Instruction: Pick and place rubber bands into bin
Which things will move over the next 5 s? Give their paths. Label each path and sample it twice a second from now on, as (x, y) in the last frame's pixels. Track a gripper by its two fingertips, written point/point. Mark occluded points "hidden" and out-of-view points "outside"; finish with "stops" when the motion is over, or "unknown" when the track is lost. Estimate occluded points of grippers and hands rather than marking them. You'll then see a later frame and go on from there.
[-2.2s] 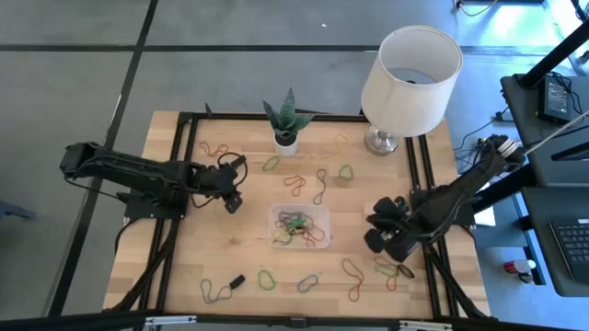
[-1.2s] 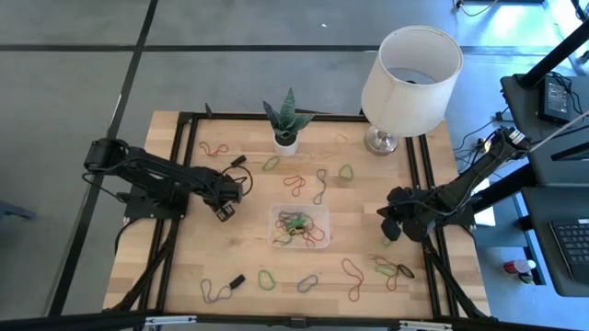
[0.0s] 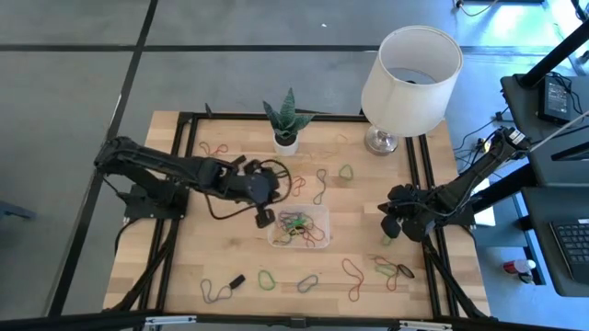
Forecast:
robot's left gripper: (280, 196)/(280, 196) (304, 205)/(304, 205) (315, 218)/(315, 218) (312, 213)/(313, 219) (296, 190)/(298, 193) (272, 165)/(273, 166) (265, 153)/(269, 157) (264, 165)/(267, 169) (263, 172)/(263, 172) (277, 188)/(277, 188) (294, 219)/(294, 219)

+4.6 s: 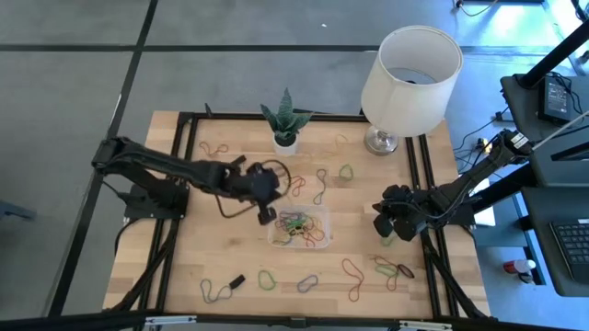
robot's left gripper: (281, 195)/(281, 196) (300, 223)/(300, 223) (311, 235)/(311, 235) (313, 236)/(313, 241) (312, 214)/(312, 218) (278, 208)/(278, 208) (251, 207)/(251, 207) (243, 208)/(243, 208) stops
robot's right gripper: (373, 207)/(373, 207) (373, 208)/(373, 207) (373, 209)/(373, 209) (373, 209)/(373, 209) (371, 210)/(371, 210) (363, 216)/(363, 216) (352, 244)/(352, 244) (346, 261)/(350, 258) (350, 263)/(351, 262) (352, 255)/(352, 255) (326, 221)/(326, 221)

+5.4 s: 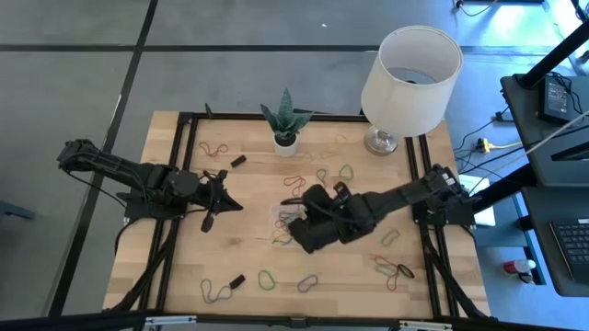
robot's left gripper: (243, 209)/(243, 209) (243, 209)/(243, 209) (243, 209)/(243, 209) (243, 209)/(243, 209) (243, 209)/(243, 209) (243, 208)/(243, 208) (244, 208)/(244, 208) (253, 218)/(253, 218) (251, 240)/(252, 244) (238, 269)/(241, 273) (235, 280)/(238, 284)
robot's right gripper: (306, 204)/(306, 204) (318, 210)/(318, 210) (319, 202)/(319, 202) (319, 199)/(319, 199) (313, 217)/(313, 217) (315, 217)/(318, 215) (321, 217)/(327, 210) (356, 219)/(356, 218) (365, 221)/(366, 219) (368, 224)/(368, 224) (365, 226)/(365, 226)

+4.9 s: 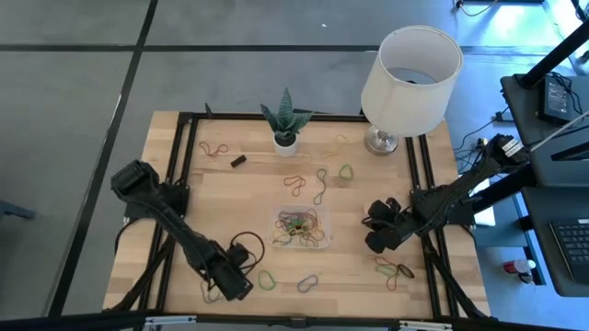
robot's left gripper: (235, 277)/(239, 281) (239, 286)/(239, 286) (249, 256)/(249, 256) (287, 218)/(287, 218) (283, 220)/(284, 220) (280, 205)/(283, 209) (252, 161)/(255, 166) (226, 147)/(230, 150) (215, 148)/(219, 151) stops
robot's right gripper: (365, 226)/(366, 226) (364, 227)/(364, 226) (364, 227)/(364, 226) (362, 228)/(362, 227) (361, 229)/(361, 228) (361, 229)/(361, 228) (358, 223)/(358, 223) (354, 216)/(355, 216) (350, 209)/(351, 209) stops

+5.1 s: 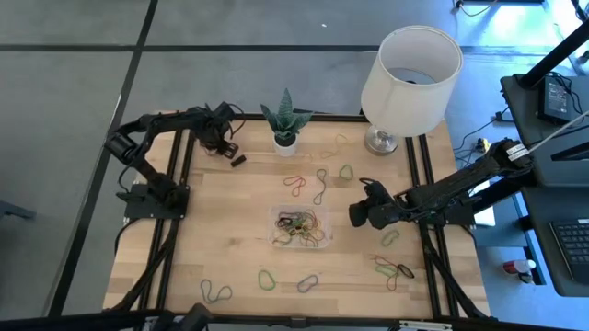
red rubber band: (214, 149) (214, 149) hidden hidden hidden hidden hidden hidden hidden hidden (300, 232)
robot's left gripper: (216, 150)/(222, 153) (219, 155)/(220, 155) (223, 157)/(223, 157) (241, 188)/(241, 189) (285, 207)/(285, 208) (303, 235)/(303, 235) (298, 242)/(299, 244) (297, 237)/(301, 244) (291, 235)/(295, 243) (290, 227)/(292, 234) (273, 213)/(273, 214)
robot's right gripper: (350, 207)/(350, 207) (350, 207)/(350, 207) (351, 207)/(351, 206) (355, 216)/(356, 216) (360, 223)/(360, 222) (362, 229)/(362, 228) (361, 229)/(361, 228) (361, 229)/(361, 229) (360, 229)/(361, 228) (360, 229)/(360, 228) (353, 224)/(353, 223)

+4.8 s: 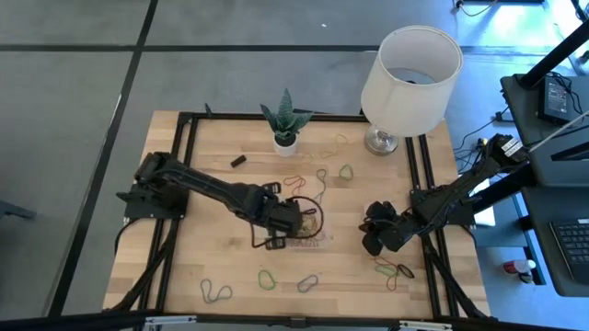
gray rubber band: (320, 187) (320, 187) (320, 187) (320, 187) (320, 187) hidden hidden hidden hidden (306, 227) (306, 227)
robot's left gripper: (284, 217)/(284, 218) (257, 205)/(257, 205) (244, 191)/(244, 191) (244, 190)/(244, 190) (241, 193)/(241, 193) (241, 194)/(241, 194) (244, 195)/(244, 195) (247, 206)/(247, 206) (248, 213)/(248, 213) stops
robot's right gripper: (359, 229)/(359, 229) (344, 207)/(344, 207) (335, 176)/(335, 176) (321, 182)/(327, 180) (321, 187)/(329, 185) (324, 187)/(324, 187) (323, 174)/(323, 174) (314, 204)/(314, 204) (310, 225)/(310, 225) (315, 224)/(317, 222) (314, 227)/(319, 221)

